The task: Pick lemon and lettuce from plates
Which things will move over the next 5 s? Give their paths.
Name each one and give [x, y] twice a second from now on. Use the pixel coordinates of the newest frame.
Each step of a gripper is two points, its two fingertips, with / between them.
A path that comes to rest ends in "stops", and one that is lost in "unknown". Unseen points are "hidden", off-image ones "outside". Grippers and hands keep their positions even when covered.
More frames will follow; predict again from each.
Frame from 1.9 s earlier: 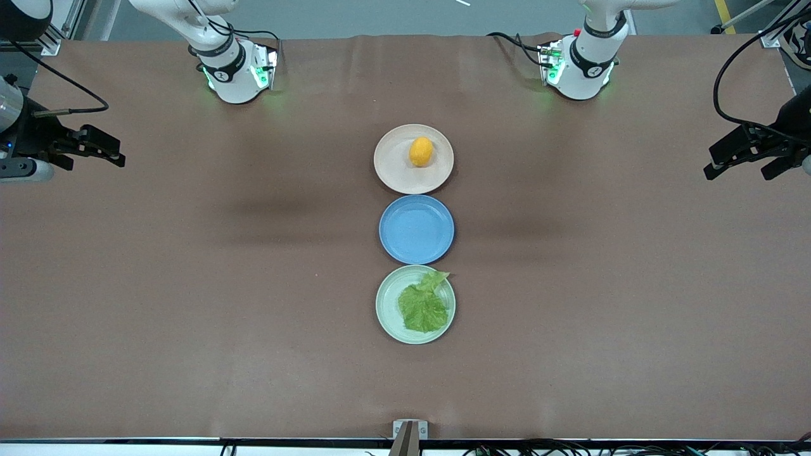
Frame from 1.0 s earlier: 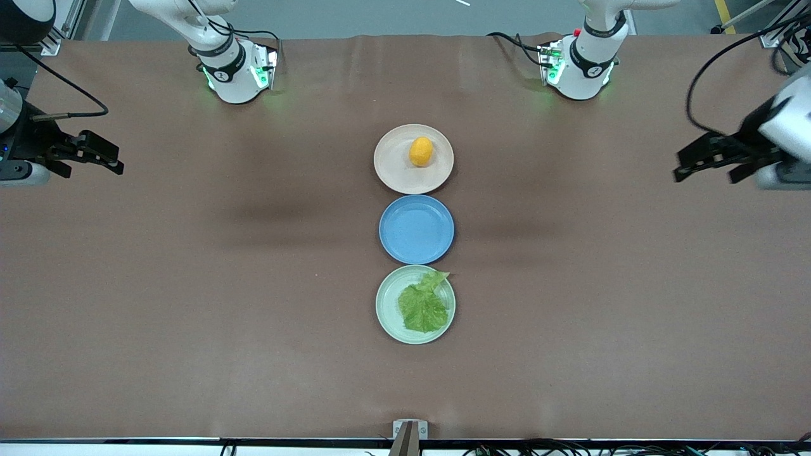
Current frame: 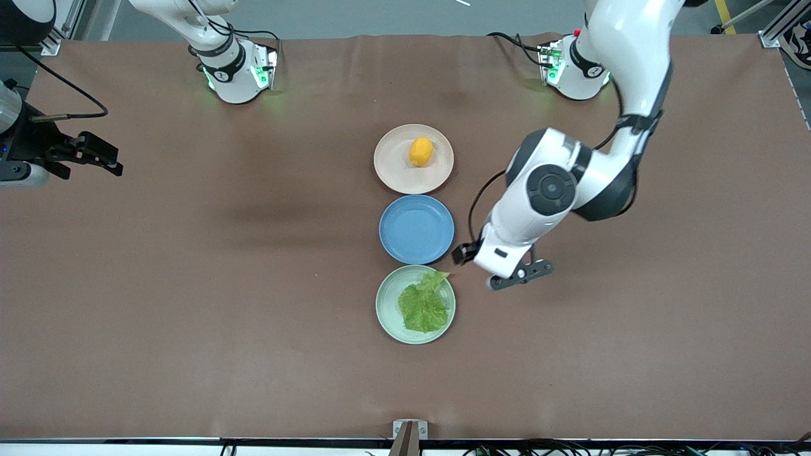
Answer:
yellow lemon: [421, 152] [421, 152] [421, 152] [421, 152] [421, 152] [421, 152] [421, 152] [421, 152] [421, 152] [417, 152] [377, 176]
green lettuce leaf: [424, 304] [424, 304] [424, 304] [424, 304] [425, 304] [427, 307] [455, 295] [534, 267] [562, 260] [571, 252] [572, 251]
robot's left gripper: [462, 261]/[499, 250] [419, 303]/[446, 284] [422, 310]/[446, 291] [423, 307]/[444, 290] [428, 304]/[438, 297] [430, 305]/[431, 304] [448, 303]/[449, 302] [536, 269]/[537, 268] [569, 263]/[570, 263] [575, 250]/[577, 249] [575, 247]/[596, 244]
robot's right gripper: [71, 174]/[119, 171] [69, 174]/[118, 171] [78, 188]/[125, 185] [126, 210]/[169, 211] [241, 174]/[280, 185] [347, 134]/[379, 148] [388, 133]/[416, 147] [405, 134]/[430, 149] [407, 142]/[432, 156] [406, 147]/[429, 159] [406, 155]/[424, 164]

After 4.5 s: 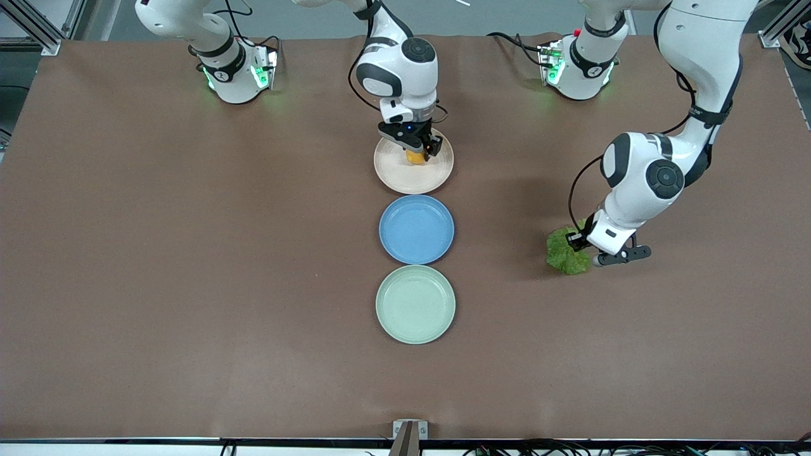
yellow lemon: [417, 152] [374, 179] [331, 205] [284, 229] [266, 233] [257, 237] [250, 239] stops
robot's left gripper: [576, 250]/[578, 249] [575, 245]/[598, 243] [626, 214]/[666, 212] [683, 181]/[732, 180] [704, 177]/[757, 176] [704, 181]/[757, 180] [705, 181]/[758, 179] [710, 177]/[765, 177] stops
robot's right gripper: [406, 148]/[428, 159] [405, 157]/[423, 165] [360, 199]/[380, 207] [270, 230]/[292, 236] [250, 233]/[272, 238] [250, 236]/[272, 240] [235, 242]/[256, 246] [220, 239]/[254, 245] [151, 238]/[192, 238] [92, 230]/[140, 228] [99, 225]/[145, 223]

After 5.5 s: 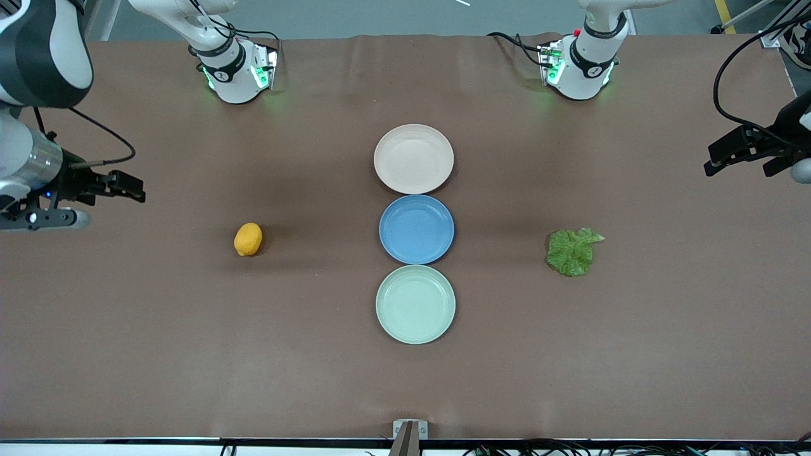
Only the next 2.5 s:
robot's right gripper: [95, 200]/[141, 198] [87, 172]/[134, 169] [78, 162]/[126, 160] [83, 175]/[130, 172] [89, 183]/[134, 181] [82, 185]/[129, 182]

